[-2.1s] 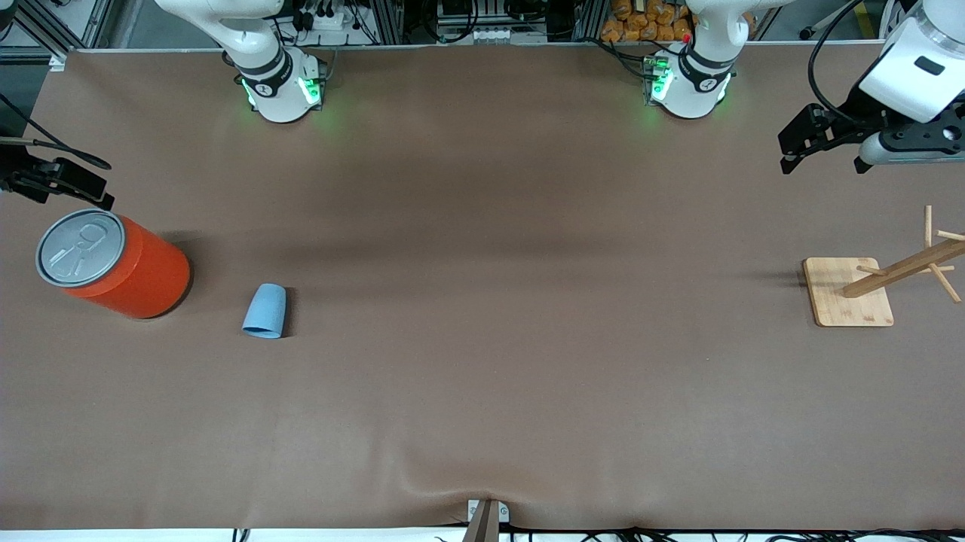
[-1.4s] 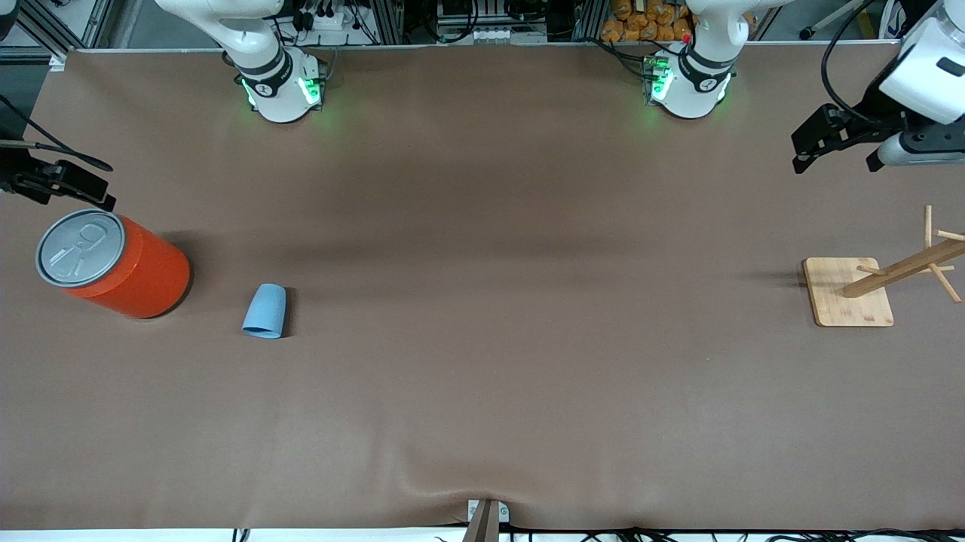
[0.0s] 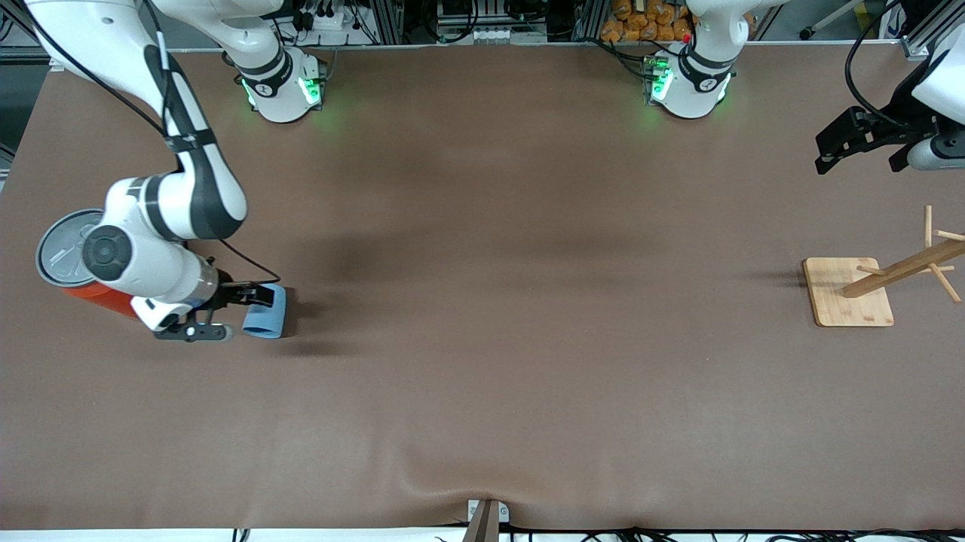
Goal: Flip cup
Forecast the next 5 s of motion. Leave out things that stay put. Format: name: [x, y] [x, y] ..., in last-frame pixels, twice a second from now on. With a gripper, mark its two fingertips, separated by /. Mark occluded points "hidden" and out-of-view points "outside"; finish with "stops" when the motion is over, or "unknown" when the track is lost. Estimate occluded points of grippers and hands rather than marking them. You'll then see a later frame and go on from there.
light blue cup: [265, 312] [265, 312] [265, 312] [265, 312] [274, 309] [349, 305] [426, 295] [474, 282] [505, 261] stops
robot's left gripper: [821, 169]/[888, 167] [821, 170]/[889, 168] [821, 171]/[888, 168] [821, 171]/[889, 168] [822, 172]/[890, 169] [823, 172]/[891, 169] [755, 206]/[805, 209] [670, 270]/[697, 264] [653, 290]/[663, 285] [634, 288]/[637, 284] [623, 275]/[625, 278]
robot's right gripper: [226, 303]/[267, 303] [238, 314]/[279, 309] [236, 311]/[275, 307] [240, 312]/[278, 308] [257, 309]/[289, 305] [328, 311]/[361, 296] [420, 299]/[441, 270] [483, 289]/[489, 258] [514, 269]/[513, 240] [509, 273]/[508, 245] [510, 279]/[510, 245]

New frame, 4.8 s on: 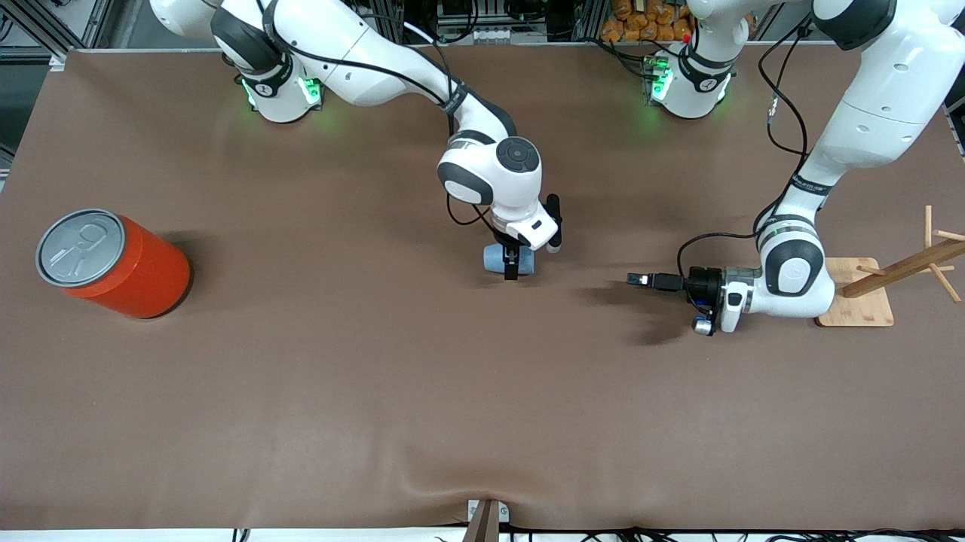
light blue cup: [510, 259] [510, 263] [510, 263] [510, 262] [510, 261] [510, 260] [510, 260] [534, 271] [596, 299] [654, 324] [683, 323]
robot's left gripper: [627, 278]/[629, 279] [616, 272]/[618, 275] [605, 271]/[607, 274] [563, 271]/[568, 272] [556, 259]/[561, 261] [534, 259]/[541, 260] [520, 259]/[527, 258] [513, 259]/[513, 259] [551, 294]/[552, 294] [659, 327]/[660, 327] [706, 327]/[708, 326]
robot's right gripper: [510, 277]/[509, 244] [510, 266]/[510, 230] [461, 258]/[471, 216] [310, 325]/[342, 282] [199, 304]/[259, 280] [155, 257]/[213, 269] [62, 220]/[109, 236] [88, 200]/[133, 222] [65, 203]/[117, 217] [33, 205]/[89, 216] [33, 196]/[88, 208]

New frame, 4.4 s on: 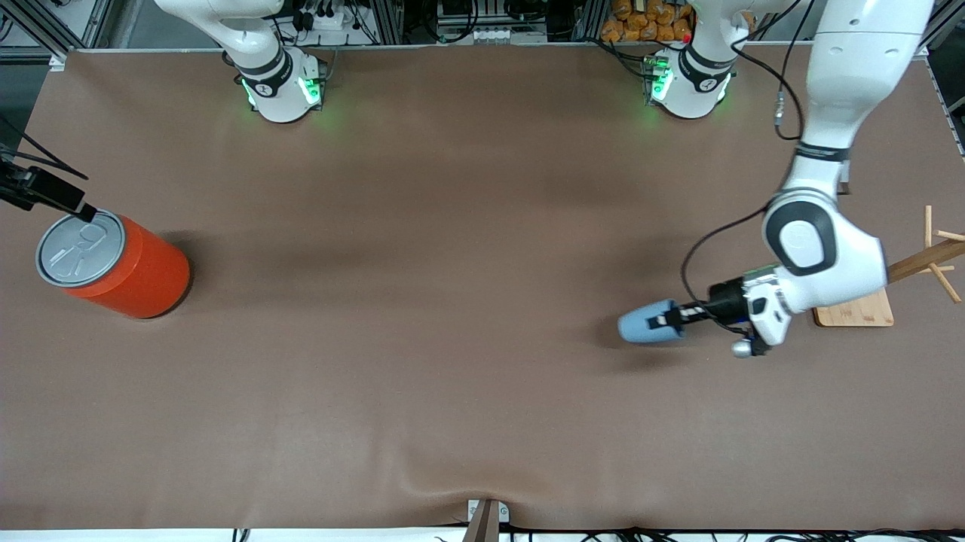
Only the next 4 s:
light blue cup: [650, 324] [679, 323] [708, 323] [725, 322] stops
robot's left gripper: [649, 324]/[649, 324] [701, 327]/[703, 326] [725, 325]/[727, 324] [707, 328]/[711, 326] [712, 334]/[742, 320] [763, 285]/[810, 270] [800, 231]/[858, 221] [805, 222]/[863, 211] [828, 215]/[887, 204]

